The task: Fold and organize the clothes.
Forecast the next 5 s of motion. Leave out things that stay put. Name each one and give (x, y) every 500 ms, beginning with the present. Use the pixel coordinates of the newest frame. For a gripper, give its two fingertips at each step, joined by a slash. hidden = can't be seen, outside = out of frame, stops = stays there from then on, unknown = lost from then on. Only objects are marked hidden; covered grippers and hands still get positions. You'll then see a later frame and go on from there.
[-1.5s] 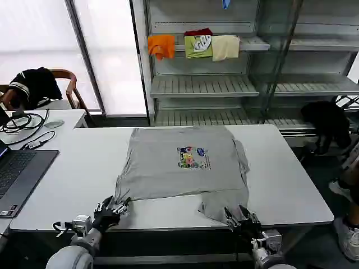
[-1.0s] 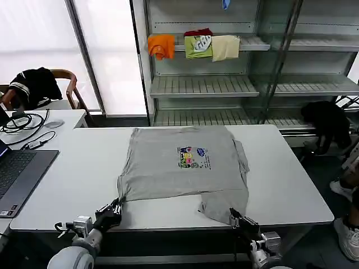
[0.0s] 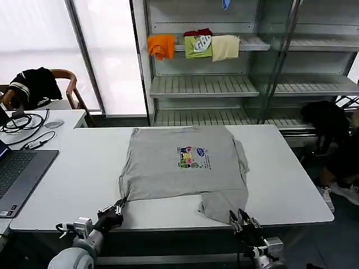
gray polo shirt: (187, 166) (186, 161) (185, 155) (185, 151) (185, 150) (185, 150) (185, 150) (185, 150) (185, 151) (183, 157) (176, 177)
robot's left gripper: (126, 199)/(126, 199) (125, 188)/(125, 188) (125, 161)/(125, 161) (124, 151)/(124, 151) (117, 153)/(133, 151) (118, 157)/(135, 157) (121, 166)/(138, 167) (129, 170)/(129, 170) (129, 169)/(129, 169) (121, 176)/(121, 176) (102, 201)/(102, 201)
robot's right gripper: (233, 208)/(233, 208) (234, 192)/(234, 192) (231, 154)/(231, 154) (224, 135)/(224, 135) (214, 129)/(231, 129) (221, 137)/(239, 136) (241, 159)/(243, 159) (240, 165)/(240, 165) (238, 166)/(238, 166) (236, 178)/(236, 178) (238, 200)/(238, 200)

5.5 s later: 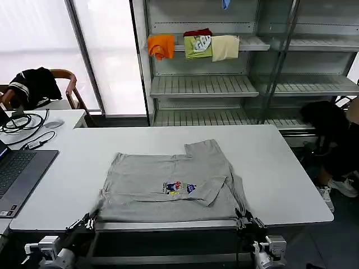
gray polo shirt: (173, 186) (173, 186) (172, 187) (172, 187) (172, 187) (171, 185) (169, 183) (168, 186) (166, 192) (165, 195) (166, 196)
robot's left gripper: (85, 210)/(106, 209) (89, 178)/(110, 178) (108, 145)/(126, 146) (112, 149)/(128, 150) (120, 154)/(122, 154) (123, 156)/(124, 156) (122, 148)/(122, 148) (119, 146)/(119, 146) (116, 160)/(116, 160) (115, 170)/(115, 170) (107, 175)/(122, 177)
robot's right gripper: (229, 203)/(251, 202) (223, 159)/(244, 158) (209, 135)/(226, 134) (204, 139)/(219, 137) (210, 143)/(211, 143) (210, 143)/(210, 143) (205, 134)/(205, 134) (207, 146)/(207, 146) (217, 164)/(217, 164) (219, 171)/(219, 171) (215, 180)/(234, 177)

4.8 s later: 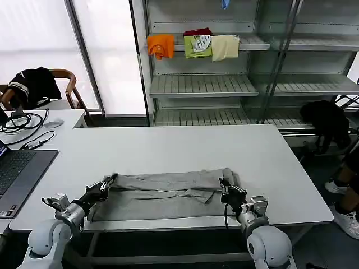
gray polo shirt: (165, 196) (166, 196) (167, 196) (167, 196) (150, 193) (121, 187) (100, 183) (112, 186) (124, 188) (132, 189) (132, 189)
robot's left gripper: (109, 174)/(124, 175) (101, 177)/(118, 179) (94, 183)/(113, 183) (107, 190)/(107, 190) (109, 188)/(109, 188) (67, 169)/(67, 169) (54, 150)/(54, 150) (118, 161)/(118, 161) (149, 169)/(149, 169) (153, 163)/(172, 170) (133, 156)/(152, 159)
robot's right gripper: (211, 178)/(230, 175) (226, 184)/(245, 180) (234, 163)/(254, 162) (238, 156)/(259, 155) (237, 156)/(258, 155) (236, 158)/(257, 157) (233, 162)/(254, 160) (236, 164)/(257, 162) (236, 164)/(256, 162) (234, 163)/(255, 160) (233, 163)/(253, 160)

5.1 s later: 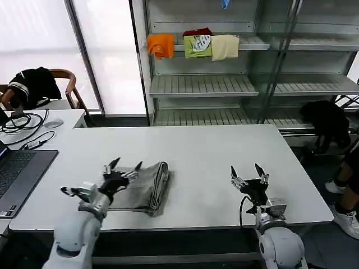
gray polo shirt: (132, 189) (132, 189) (132, 189) (127, 187) (102, 179) (78, 171) (69, 166) (120, 174) (150, 170) (156, 171) (158, 171)
robot's left gripper: (120, 158)/(139, 161) (95, 170)/(113, 171) (102, 182)/(104, 182) (110, 184)/(110, 184) (102, 176)/(102, 176) (41, 143)/(41, 143) (87, 158)/(88, 158) (146, 165)/(147, 165) (168, 152)/(187, 156) (153, 144)/(172, 145) (113, 144)/(132, 144)
robot's right gripper: (232, 163)/(253, 160) (230, 163)/(251, 161) (231, 164)/(251, 161) (232, 162)/(252, 160) (232, 161)/(253, 159) (228, 163)/(248, 161) (233, 171)/(253, 170) (235, 171)/(255, 170) (227, 169)/(247, 168) (196, 168)/(213, 168) (187, 168)/(187, 168)

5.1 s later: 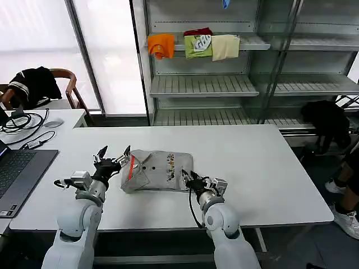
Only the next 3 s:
gray polo shirt: (158, 171) (159, 171) (169, 171) (176, 173) stops
robot's left gripper: (110, 145)/(129, 144) (99, 150)/(119, 149) (99, 158)/(119, 157) (96, 163)/(116, 162) (85, 171)/(105, 169) (83, 172)/(102, 168) (89, 172)/(107, 167)
robot's right gripper: (186, 168)/(186, 168) (189, 167)/(189, 167) (196, 158)/(196, 158) (209, 161)/(228, 160) (234, 159)/(254, 155) (238, 159)/(259, 154) (242, 164)/(263, 159)

